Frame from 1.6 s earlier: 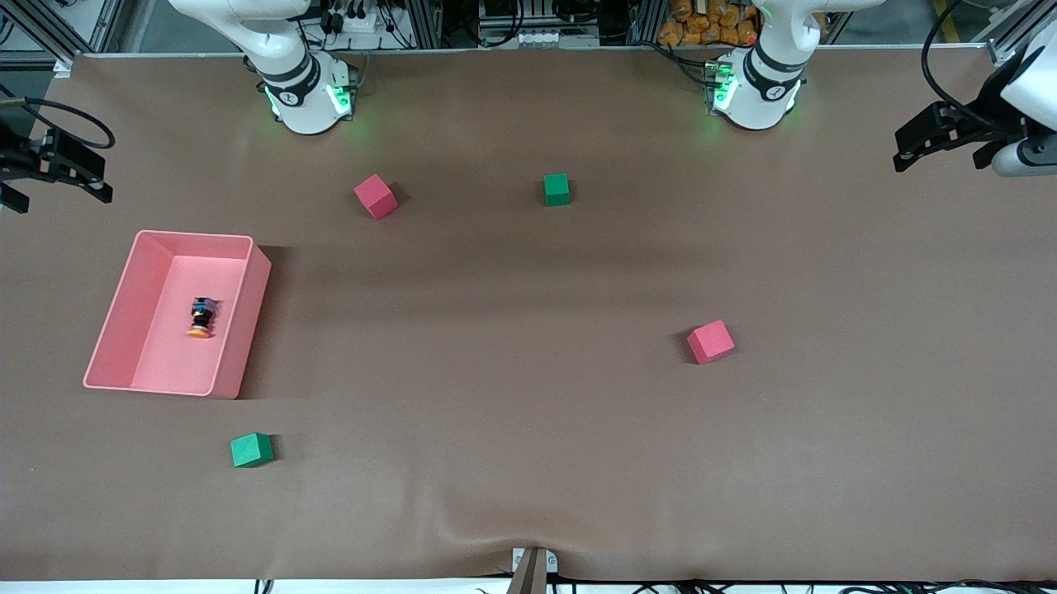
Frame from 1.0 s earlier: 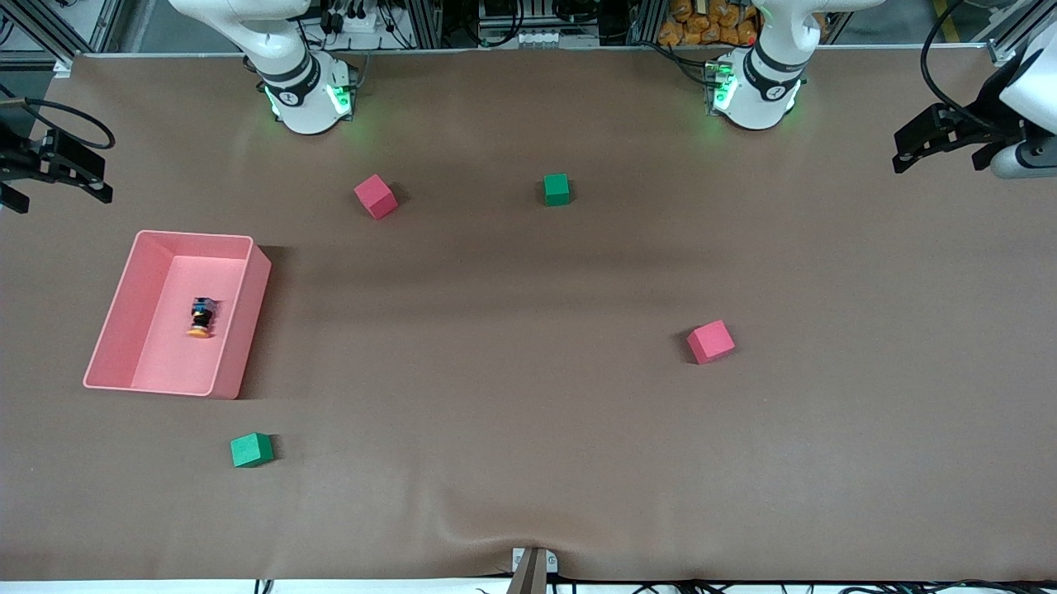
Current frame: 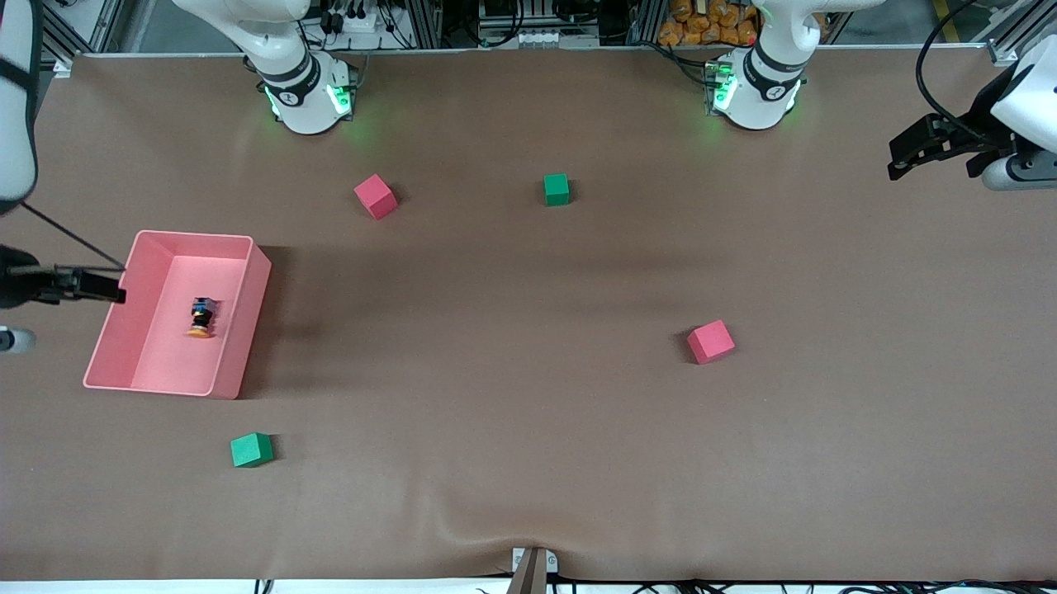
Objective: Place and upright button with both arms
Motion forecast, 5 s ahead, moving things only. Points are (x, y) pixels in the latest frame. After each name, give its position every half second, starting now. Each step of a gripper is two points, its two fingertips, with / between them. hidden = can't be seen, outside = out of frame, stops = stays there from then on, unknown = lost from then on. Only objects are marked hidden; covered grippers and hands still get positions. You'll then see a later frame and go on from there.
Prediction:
black push button with orange cap: (201, 317) (201, 317) (201, 317) (201, 317) (201, 317) (201, 317) (197, 319) (217, 323) (237, 327) (403, 347) (492, 330)
robot's right gripper: (61, 298)/(121, 298) (97, 317)/(145, 321) (145, 316)/(185, 323) (166, 317)/(204, 322) (172, 321)/(209, 323) (187, 323)/(205, 324) (186, 325)/(200, 326) (148, 325)/(162, 324) (223, 337)/(240, 337) (392, 356)/(409, 357) (505, 331)/(520, 331)

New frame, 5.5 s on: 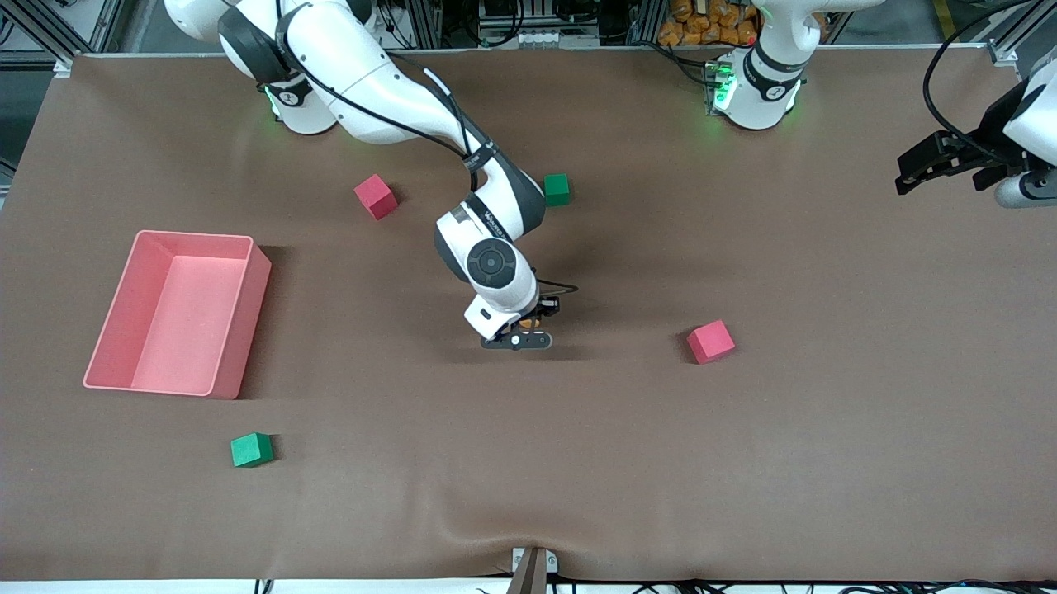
robot's left gripper: (902, 189)/(974, 184) (902, 190)/(973, 185) (901, 191)/(973, 186) (893, 194)/(964, 190) (868, 205)/(938, 203) (784, 213)/(850, 211) (653, 238)/(711, 238) (570, 270)/(620, 272) (527, 293)/(571, 293) (514, 300)/(557, 299) (508, 298)/(548, 298)
robot's right gripper: (523, 315)/(537, 314) (514, 322)/(550, 321) (459, 372)/(505, 377) (341, 392)/(389, 409) (230, 362)/(277, 385) (147, 317)/(193, 344) (74, 246)/(128, 269) (89, 207)/(145, 227) (81, 197)/(142, 214) stops

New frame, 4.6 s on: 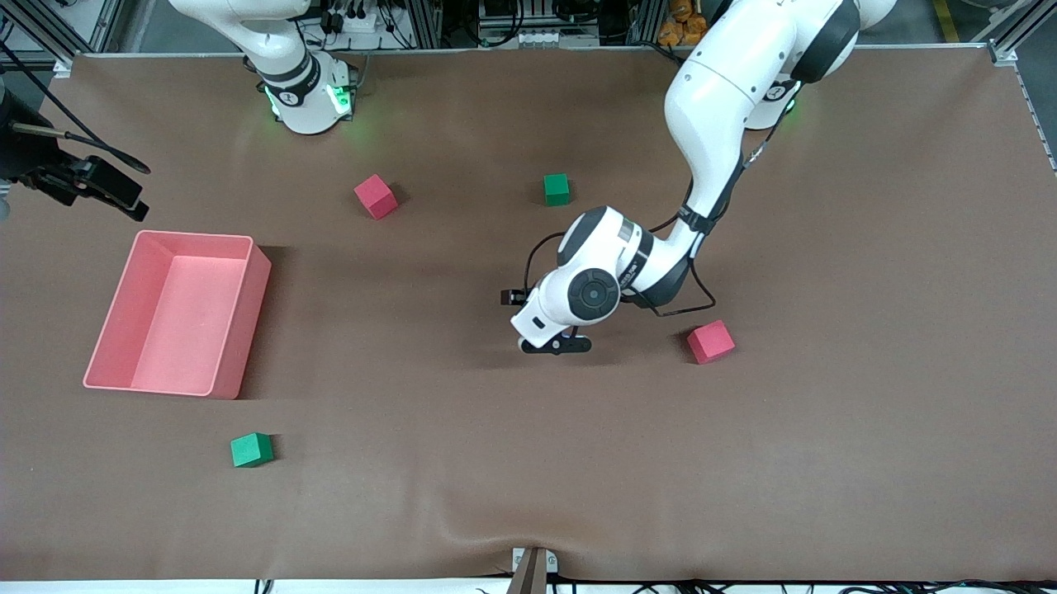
black push button with orange cap: hidden hidden hidden hidden hidden hidden (511, 330) (509, 342) (495, 353) stops
robot's left gripper: (513, 299)/(555, 299) (508, 299)/(548, 299) (515, 301)/(543, 300) (519, 302)/(543, 302) (524, 303)/(538, 302) (515, 312)/(530, 310) (494, 319)/(510, 315) (499, 343)/(514, 340) (489, 357)/(505, 356) stops

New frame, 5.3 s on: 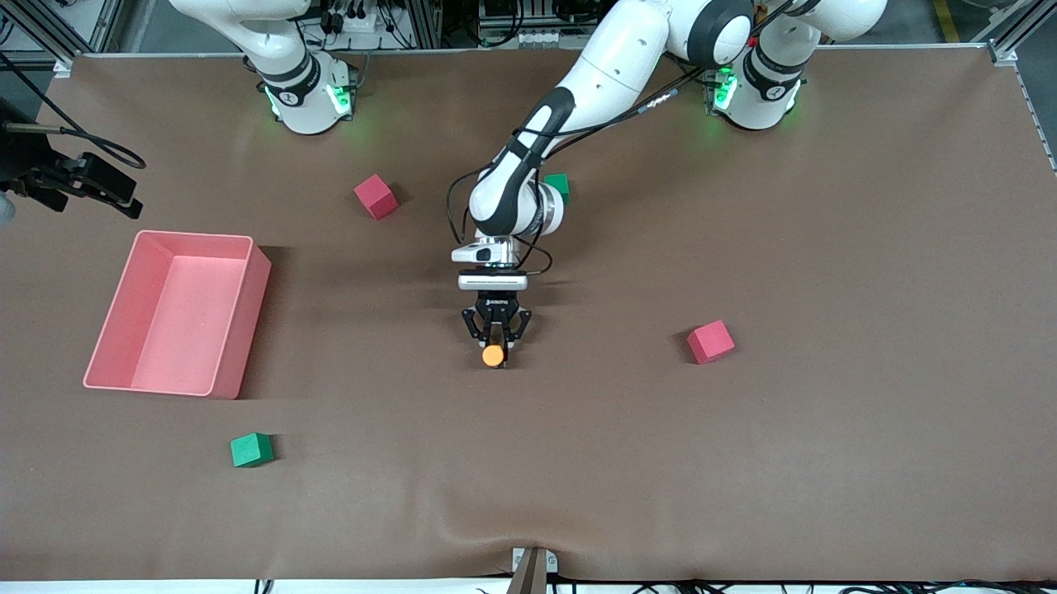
robot's left gripper: (489, 360)/(505, 360) (481, 355)/(510, 355) (446, 319)/(489, 319) (444, 277)/(484, 268) (437, 232)/(478, 217) (478, 221)/(529, 204) (587, 217)/(645, 197) (725, 211)/(794, 205) (866, 209)/(939, 208) (890, 225)/(958, 221) (917, 202)/(989, 201)

